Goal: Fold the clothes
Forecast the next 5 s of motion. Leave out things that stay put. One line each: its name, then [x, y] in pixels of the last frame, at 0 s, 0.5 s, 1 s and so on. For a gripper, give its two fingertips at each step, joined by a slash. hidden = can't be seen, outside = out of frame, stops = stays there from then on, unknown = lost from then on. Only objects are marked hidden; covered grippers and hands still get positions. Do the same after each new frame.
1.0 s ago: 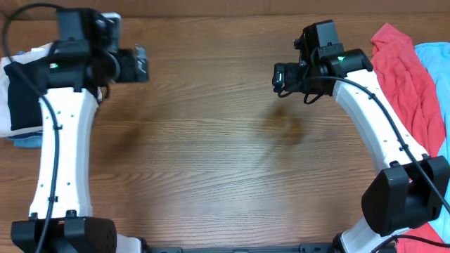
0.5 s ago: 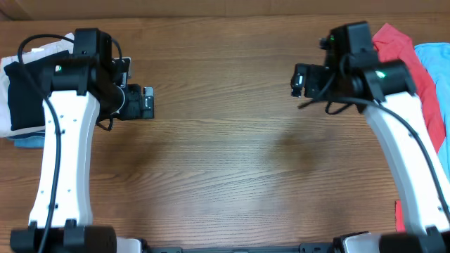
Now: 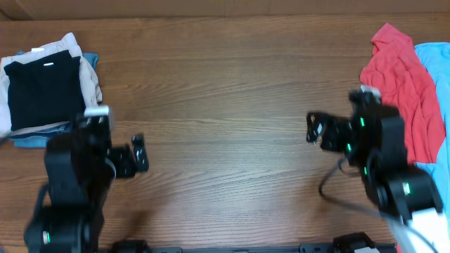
robot's left gripper: [98, 139]/[141, 134] [94, 166]/[137, 158] [94, 167]/[137, 159] [94, 168]/[137, 159] [94, 168]/[137, 159] [94, 168]/[137, 159] [94, 168]/[137, 159] [94, 168]/[137, 159] [101, 176]/[142, 168] [106, 146]/[146, 142] [115, 150]/[153, 148]
robot's right gripper: [309, 114]/[345, 120] [319, 140]/[355, 148] [319, 142]/[355, 151] [327, 139]/[364, 140] [318, 141]/[355, 134] [310, 147]/[347, 139] stops

